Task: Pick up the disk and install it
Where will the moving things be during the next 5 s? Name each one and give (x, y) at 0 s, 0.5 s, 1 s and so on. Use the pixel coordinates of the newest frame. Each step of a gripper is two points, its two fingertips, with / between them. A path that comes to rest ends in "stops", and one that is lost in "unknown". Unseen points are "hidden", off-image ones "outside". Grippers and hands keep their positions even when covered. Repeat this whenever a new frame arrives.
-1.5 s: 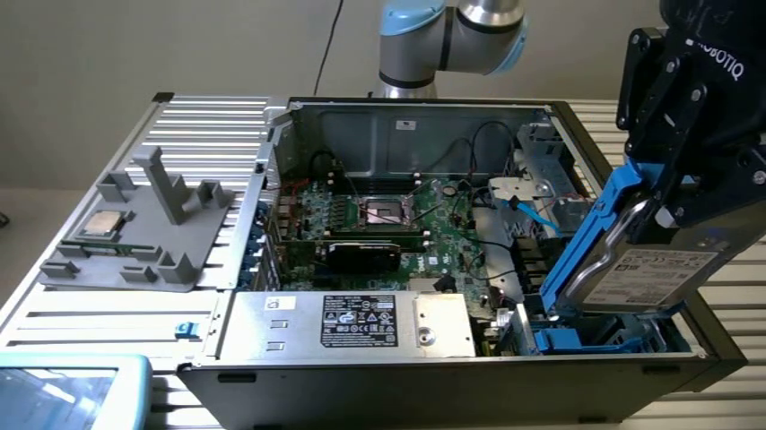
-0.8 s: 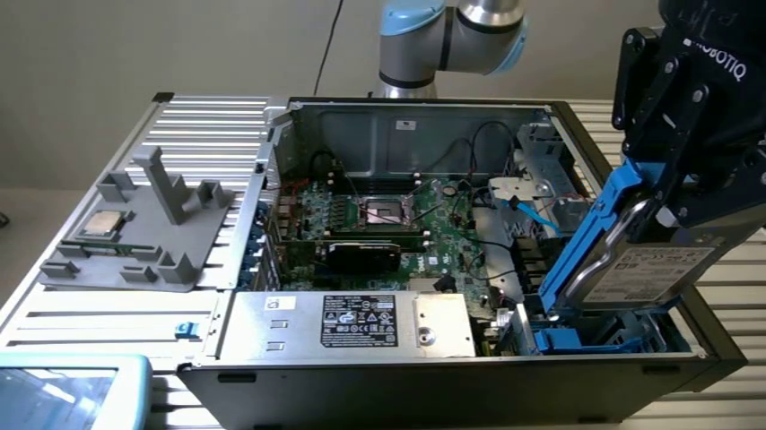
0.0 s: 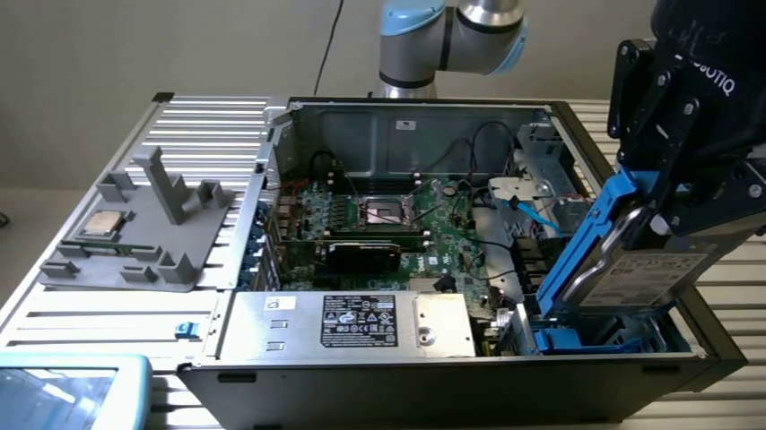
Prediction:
hard disk in blue caddy: (649, 247) (648, 249) (647, 250) (645, 251) (644, 253) (643, 254) (642, 255) (640, 255) stops
gripper: (639, 242)/(620, 210) (634, 248)/(615, 216) (634, 248)/(615, 216) (634, 248)/(615, 216) (633, 249)/(615, 217) (630, 253)/(612, 221) (628, 255)/(611, 223) (627, 255)/(610, 223) (625, 254)/(608, 223) stops

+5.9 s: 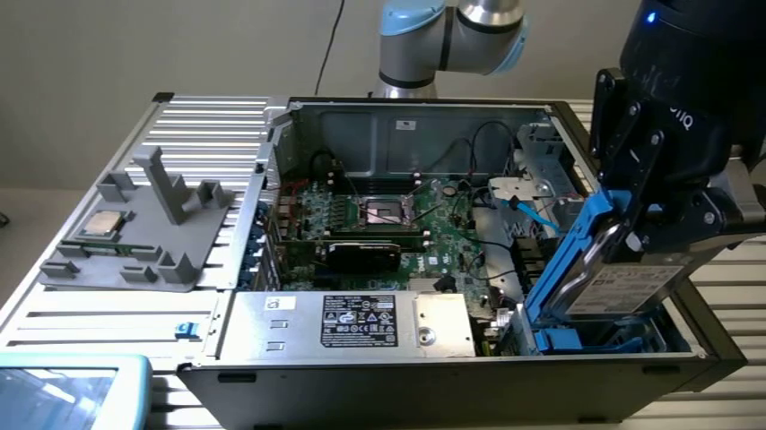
hard disk in blue caddy: (633, 259) (632, 261) (632, 262) (631, 261) (630, 261) (630, 260) (630, 260) (628, 262) (626, 265) (620, 272) (615, 278)
gripper: (617, 256)/(601, 225) (615, 259)/(599, 228) (614, 260)/(598, 229) (613, 259)/(597, 228) (612, 259)/(596, 228) (612, 258)/(596, 227) (612, 258)/(596, 227) (611, 258)/(596, 227) (608, 261)/(593, 230) (604, 267)/(589, 236) (598, 274)/(584, 243)

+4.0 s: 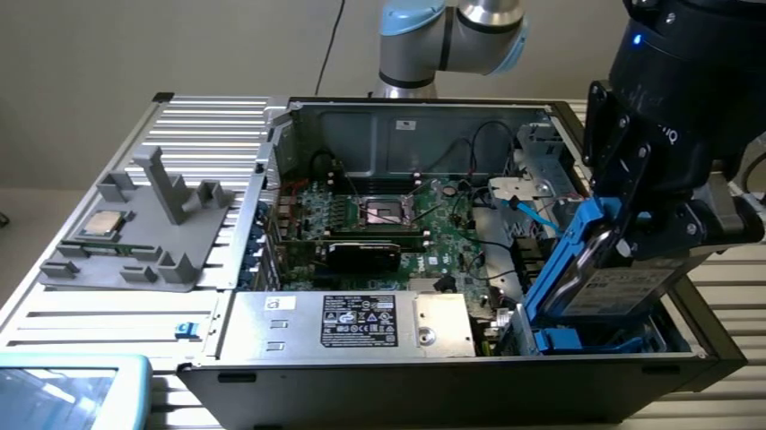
hard disk in blue caddy: (626, 265) (620, 272) (615, 278) (610, 284) (606, 290) (602, 295) (596, 301) (592, 305) (591, 307) (566, 340) (566, 340)
gripper: (608, 261)/(593, 230) (604, 267)/(589, 236) (598, 274)/(584, 243) (593, 281)/(580, 251) (588, 287)/(575, 258) (584, 293)/(571, 264) (581, 297)/(569, 268) (577, 302)/(565, 273) (577, 302)/(565, 273) (579, 307)/(564, 268) (582, 312)/(562, 261)

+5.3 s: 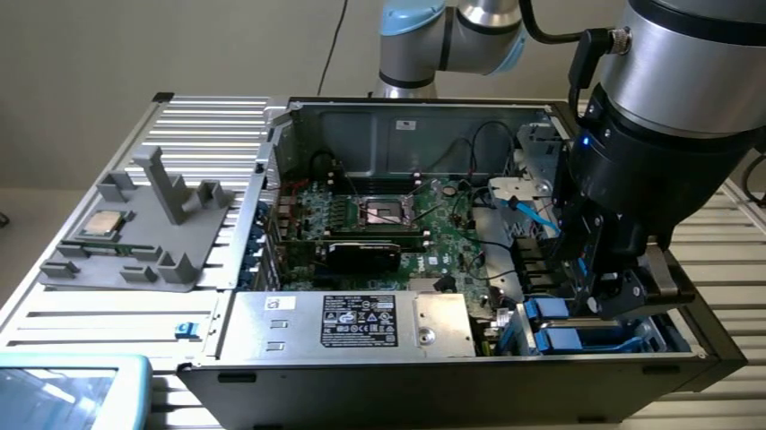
gripper: (582, 312)/(562, 262) (582, 312)/(562, 262) (582, 312)/(562, 261) (585, 309)/(564, 258) (586, 308)/(565, 257) (586, 308)/(565, 257) (586, 308)/(565, 257) (586, 308)/(565, 257) (595, 306)/(574, 256) (612, 305)/(589, 254) (628, 301)/(604, 251)

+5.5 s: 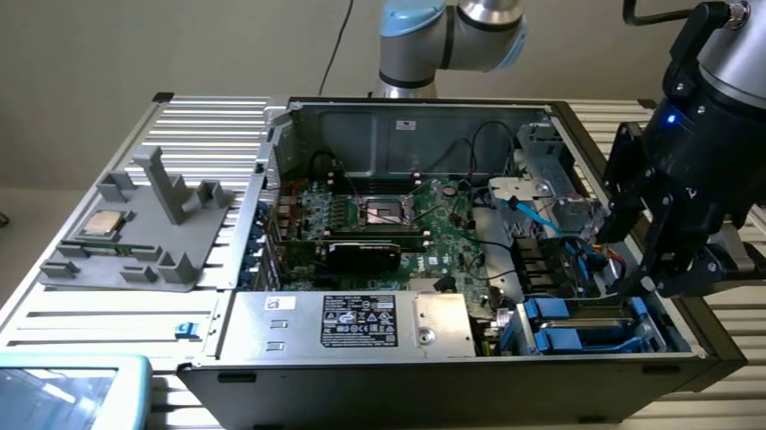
gripper: (631, 292)/(608, 244) (634, 283)/(611, 236) (634, 276)/(611, 230) (634, 272)/(612, 226) (637, 268)/(616, 222) (634, 266)/(615, 220) (628, 268)/(609, 223) (629, 273)/(611, 228) (628, 278)/(611, 233) (625, 284)/(609, 239) (619, 287)/(605, 243)

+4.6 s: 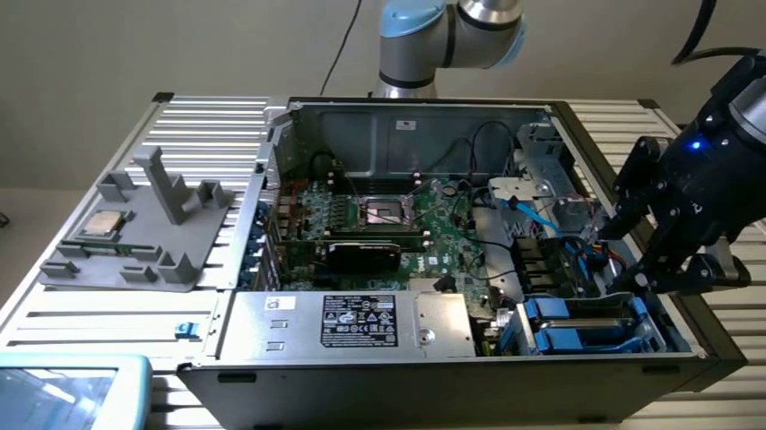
gripper: (624, 285)/(608, 240) (618, 288)/(604, 243) (611, 289)/(598, 245) (612, 289)/(600, 246) (613, 289)/(601, 245) (613, 289)/(601, 245) (613, 288)/(601, 246) (610, 282)/(602, 253) (609, 280)/(602, 254) stops

